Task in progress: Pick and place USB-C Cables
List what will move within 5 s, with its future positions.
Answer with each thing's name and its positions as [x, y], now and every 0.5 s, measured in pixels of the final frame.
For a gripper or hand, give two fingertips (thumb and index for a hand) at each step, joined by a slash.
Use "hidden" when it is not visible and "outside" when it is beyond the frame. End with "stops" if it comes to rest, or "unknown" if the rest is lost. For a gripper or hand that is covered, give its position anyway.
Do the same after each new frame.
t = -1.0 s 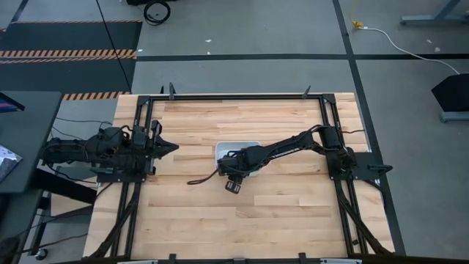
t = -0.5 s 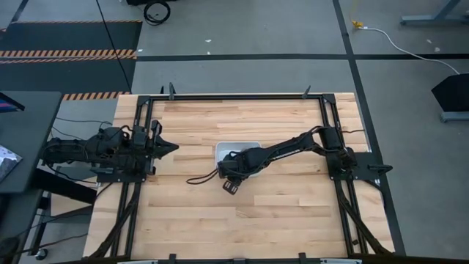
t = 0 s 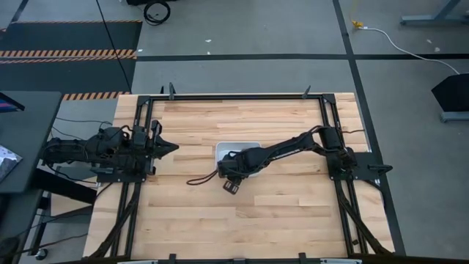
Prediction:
robot's right gripper: [233, 178]/[236, 173] [226, 176]/[228, 170] [233, 176]/[233, 169] [250, 163]/[250, 156] [274, 158]/[273, 152] [281, 160]/[281, 154] [283, 162]/[282, 156] [285, 163]/[284, 156] [291, 163]/[289, 157] [294, 161]/[292, 155] [293, 160]/[292, 154]

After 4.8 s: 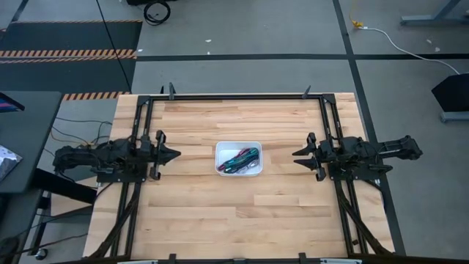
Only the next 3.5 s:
human hand: outside outside outside outside outside outside [2, 260]/[12, 251] [1, 253]/[7, 240]

